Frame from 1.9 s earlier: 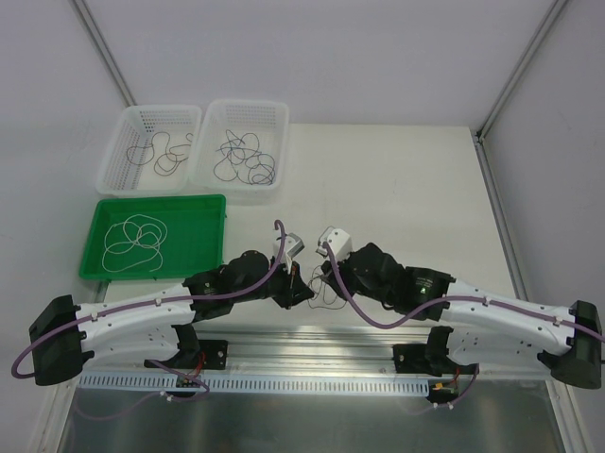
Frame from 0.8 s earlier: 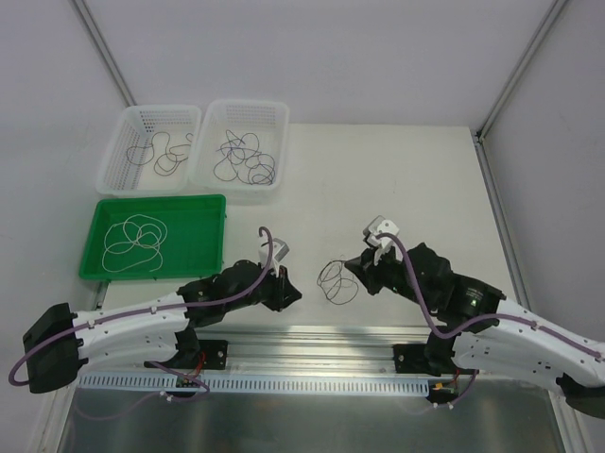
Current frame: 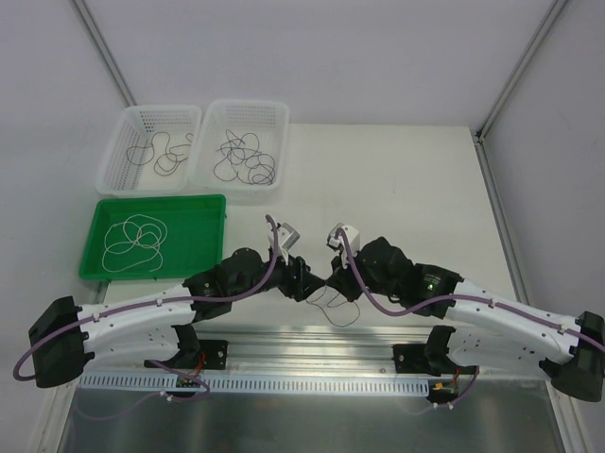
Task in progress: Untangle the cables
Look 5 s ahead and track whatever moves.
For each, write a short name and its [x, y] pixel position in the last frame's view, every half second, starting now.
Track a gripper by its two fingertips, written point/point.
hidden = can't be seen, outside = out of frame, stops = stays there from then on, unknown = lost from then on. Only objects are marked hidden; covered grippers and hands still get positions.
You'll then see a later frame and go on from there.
thin dark brown cable: [336, 301] [337, 302] [337, 301] [337, 296] [343, 287] [350, 285] [365, 265] [380, 245] [341, 254] [312, 264] [306, 265]
thin white cable: [323, 287] [325, 287] [323, 286] [319, 282] [310, 275] [299, 272] [274, 261] [248, 250] [263, 228] [292, 226] [292, 223]
robot's left gripper: [311, 268]/[324, 280] [324, 272]/[331, 280] [319, 273]/[325, 278] [321, 276]/[323, 278] [313, 288]/[315, 289] [306, 299]/[307, 299] [269, 274]/[270, 274] [237, 258]/[238, 258] [245, 233]/[246, 233] [281, 222]/[282, 222] [282, 220]/[282, 220]
robot's right gripper: [327, 281]/[327, 281] [330, 281]/[330, 281] [327, 279]/[327, 279] [329, 275]/[329, 275] [349, 255]/[349, 255] [365, 245]/[365, 245] [436, 213]/[436, 213] [484, 207]/[484, 207] [411, 254]/[426, 257] [339, 255]/[359, 246] [293, 280]/[310, 268]

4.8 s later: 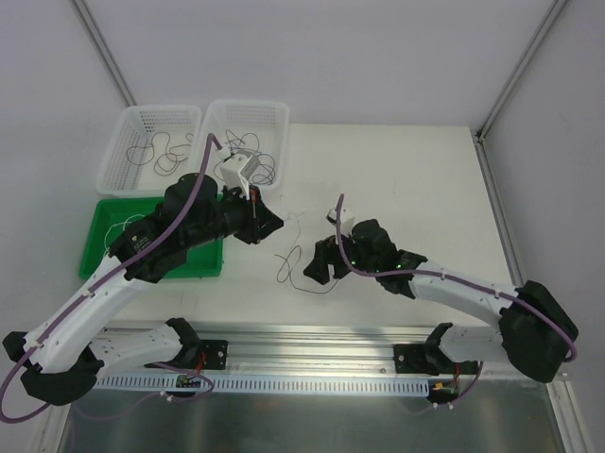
thin dark brown cable: [307, 266] [304, 263] [325, 256] [388, 247] [443, 253] [443, 260] [412, 261] [391, 261] [384, 263] [370, 261] [354, 262]
thin white cable: [293, 225] [290, 221] [266, 213] [232, 205] [196, 206] [176, 214] [170, 223] [183, 233] [172, 243] [184, 249] [194, 250]
robot's left gripper: [283, 221]/[283, 221] [278, 217]/[279, 217] [261, 214]/[262, 215] [221, 203]/[222, 203] [183, 201]/[184, 201] [178, 180]/[178, 180] [183, 187]/[184, 187] [166, 202]/[167, 202] [157, 228]/[159, 228] [158, 236]/[193, 224] [240, 233]/[264, 243]
robot's right gripper: [304, 271]/[321, 260] [280, 282]/[294, 272] [308, 268]/[308, 268] [412, 243]/[412, 243] [463, 232]/[463, 232] [435, 226]/[435, 226] [390, 239]/[390, 239] [371, 243]/[371, 243] [362, 248]/[362, 248] [350, 248]/[350, 248] [333, 249]/[333, 249]

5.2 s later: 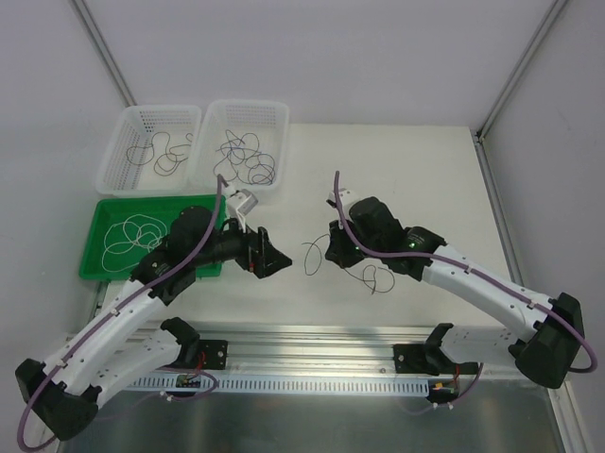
thin dark brown cable: [348, 265] [344, 267] [339, 266] [299, 219] [234, 162] [182, 129] [158, 146] [158, 166] stops
robot's left gripper: [272, 244]/[292, 259] [305, 254]/[315, 262] [308, 249]/[309, 250] [293, 189]/[294, 189] [220, 89]/[221, 89] [136, 37]/[137, 36] [122, 53]/[124, 52] [145, 134]/[164, 125] [144, 146]/[175, 129] [162, 221]/[196, 214] [157, 273]/[194, 273]
robot's right gripper: [327, 255]/[327, 255] [322, 259]/[322, 259] [315, 263]/[330, 254] [357, 263]/[387, 247] [378, 284]/[409, 271] [377, 290]/[408, 277] [375, 293]/[405, 279] [376, 293]/[406, 279] [390, 282]/[424, 271] [428, 271]/[465, 270] [458, 278]/[489, 281]

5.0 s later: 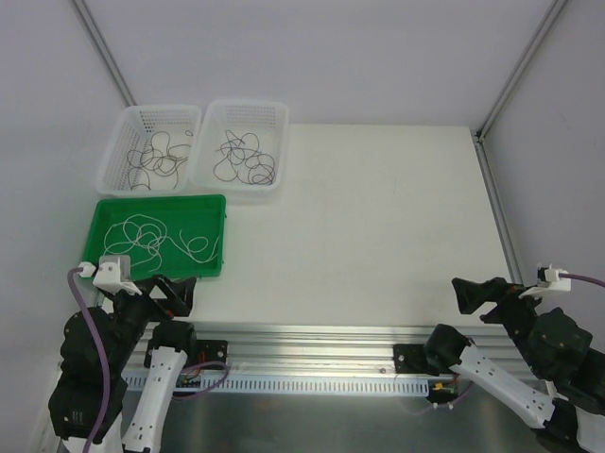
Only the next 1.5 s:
robot's left gripper: [156, 276]/[194, 275] [143, 290]/[180, 284] [138, 293]/[174, 283] [135, 296]/[170, 284]

